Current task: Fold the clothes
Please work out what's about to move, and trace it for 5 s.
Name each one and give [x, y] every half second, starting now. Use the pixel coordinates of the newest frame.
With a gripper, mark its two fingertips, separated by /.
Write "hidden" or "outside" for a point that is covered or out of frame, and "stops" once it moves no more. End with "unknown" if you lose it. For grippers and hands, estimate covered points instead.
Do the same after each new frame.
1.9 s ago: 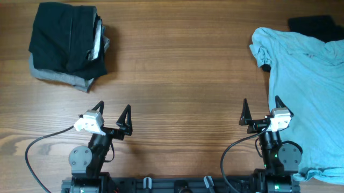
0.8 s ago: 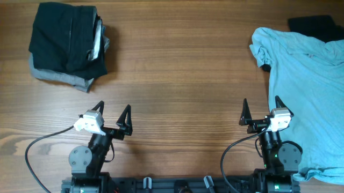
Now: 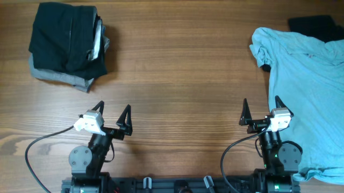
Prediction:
robot's left gripper: [103, 102]/[128, 106] [103, 102]/[128, 106] [103, 102]/[128, 106] [103, 102]/[128, 106] [101, 102]/[126, 105] [97, 97]/[124, 103] [79, 76]/[109, 69] [93, 50]/[120, 41] [96, 50]/[122, 40] [100, 52]/[125, 42] [101, 52]/[125, 43]
robot's right gripper: [246, 99]/[275, 97] [246, 99]/[275, 97] [246, 99]/[275, 97] [246, 99]/[275, 97] [246, 99]/[275, 97] [246, 98]/[279, 92] [247, 72]/[276, 70] [249, 42]/[275, 49] [248, 44]/[266, 47] [255, 49]/[255, 49] outside/[309, 0]

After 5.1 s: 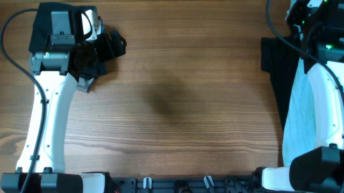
light blue t-shirt: [314, 99] [203, 96] [192, 95] [190, 91] [188, 87] [188, 87] [186, 84] [186, 82] [186, 81] [185, 78] [183, 72]
robot's left gripper: [100, 52]/[124, 43] [66, 32]/[95, 22] [114, 40]/[137, 39] [150, 55]/[150, 55] [143, 34]/[144, 33] outside [142, 14]/[155, 12] [127, 32]/[149, 31] [127, 31]/[147, 31] [126, 31]/[148, 30] [125, 36]/[149, 35]
robot's right gripper: outside [115, 90]/[126, 63] [216, 14]/[243, 10] [235, 45]/[237, 45] [229, 63]/[231, 64] [258, 79]/[258, 79] [254, 48]/[254, 48] [251, 20]/[258, 25] [244, 73]/[244, 73] [239, 47]/[239, 47] [237, 31]/[240, 35]

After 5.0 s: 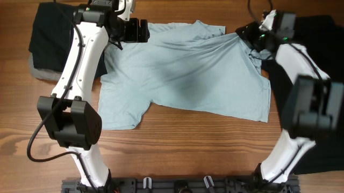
light blue t-shirt: [183, 72] [184, 73] [185, 75] [184, 72] [184, 72] [185, 74] [186, 77] [185, 83] [185, 87] stops
robot's left gripper: [125, 36]/[149, 35] [124, 33]/[149, 32] [122, 32]/[147, 32] [122, 71]/[137, 69] [123, 97]/[139, 93] [115, 99]/[132, 93] [122, 105]/[122, 105] [121, 141]/[121, 141] [99, 97]/[117, 82] [88, 88]/[107, 77] [88, 87]/[105, 77]
robot's right gripper: [237, 31]/[240, 35] [244, 103]/[244, 103] [252, 117]/[253, 118] [249, 85]/[260, 94] [260, 103]/[262, 105] [260, 124]/[260, 124] [271, 119]/[271, 119] [267, 114]/[267, 115] [249, 87]/[256, 90] [269, 88]/[276, 93] [267, 98]/[270, 100]

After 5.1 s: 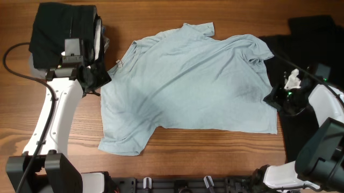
robot's left gripper: [87, 87]/[104, 78] [85, 85]/[102, 75] [84, 84]/[103, 73] [84, 84]/[102, 74] [84, 84]/[102, 74] [84, 84]/[102, 74] [84, 84]/[102, 74] [84, 84]/[102, 74] [84, 84]/[102, 74] [83, 87]/[104, 76] [95, 97]/[113, 89]
robot's right gripper: [263, 100]/[266, 102] [261, 128]/[261, 128] [266, 88]/[269, 91] [267, 94]/[274, 98] [267, 97]/[268, 98] [260, 97]/[269, 101] [265, 94]/[272, 97] [266, 94]/[275, 97] [265, 96]/[265, 96] [273, 89]/[273, 89] [273, 93]/[274, 93]

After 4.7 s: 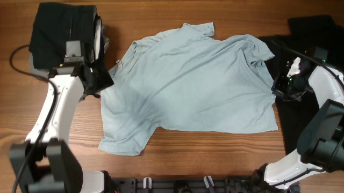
light blue t-shirt: [187, 87] [187, 87] [187, 87] [187, 87] [180, 81] [164, 84] [157, 83] [155, 90] [159, 107] [192, 96] [199, 89]
robot's left gripper: [87, 93]/[107, 83] [96, 95]/[112, 88] [102, 87]/[113, 83] [109, 87]/[109, 86] [89, 60]/[89, 60] [16, 69]/[16, 69] [12, 61]/[12, 61] [6, 73]/[6, 73] outside [100, 22]/[100, 22] [119, 32]/[139, 28]
robot's right gripper: [273, 93]/[274, 93] [273, 93]/[274, 93] [274, 93]/[274, 93] [274, 93]/[274, 93] [286, 79]/[286, 79] [293, 70]/[293, 70] [334, 40]/[334, 41] [315, 70]/[315, 70] [335, 87]/[335, 87] [313, 60]/[314, 61] [288, 52]/[300, 60]

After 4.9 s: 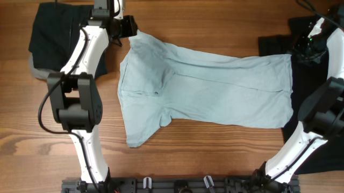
robot's left gripper: [124, 29]/[139, 26] [103, 50]/[123, 45] [110, 95]/[124, 91] [124, 124]/[134, 119] [128, 124]/[128, 124] [123, 109]/[123, 109] [123, 107]/[123, 107] [123, 104]/[123, 104] [118, 79]/[118, 79] [118, 80]/[118, 79] [118, 82]/[119, 81]
robot's right gripper: [287, 51]/[299, 59] [299, 52]/[313, 61] [292, 72]/[305, 82] [277, 88]/[288, 99] [279, 87]/[289, 98] [277, 117]/[287, 128] [277, 118]/[283, 126] [281, 123]/[282, 123] [290, 115]/[290, 115] [272, 124]/[282, 137] [276, 127]/[276, 128]

